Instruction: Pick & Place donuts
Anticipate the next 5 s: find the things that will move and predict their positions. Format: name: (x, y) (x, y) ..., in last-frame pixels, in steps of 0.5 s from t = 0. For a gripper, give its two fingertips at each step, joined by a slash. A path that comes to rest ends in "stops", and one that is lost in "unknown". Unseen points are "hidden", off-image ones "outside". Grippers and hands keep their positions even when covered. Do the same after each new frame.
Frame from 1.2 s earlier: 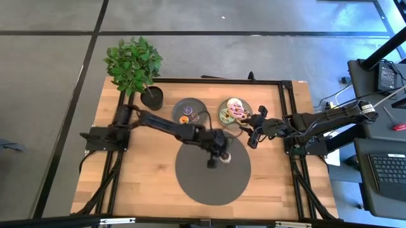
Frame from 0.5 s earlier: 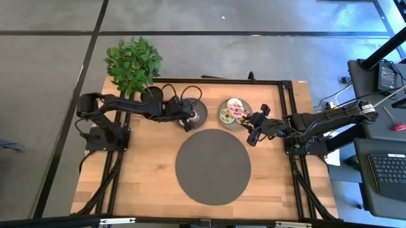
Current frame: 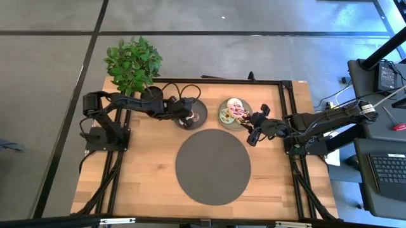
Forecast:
robot's left gripper: (188, 112)/(188, 112) (188, 112)/(189, 113) (187, 111)/(189, 114) (189, 111)/(191, 115) (179, 129)/(179, 134) (166, 129)/(166, 133) (162, 126)/(161, 130) (161, 125)/(161, 130) stops
robot's right gripper: (241, 124)/(243, 119) (241, 124)/(243, 119) (241, 124)/(243, 119) (239, 129)/(241, 124) (247, 142)/(248, 137) (252, 146)/(251, 140) (254, 145)/(253, 140) (257, 143)/(256, 138) (258, 142)/(257, 137) stops

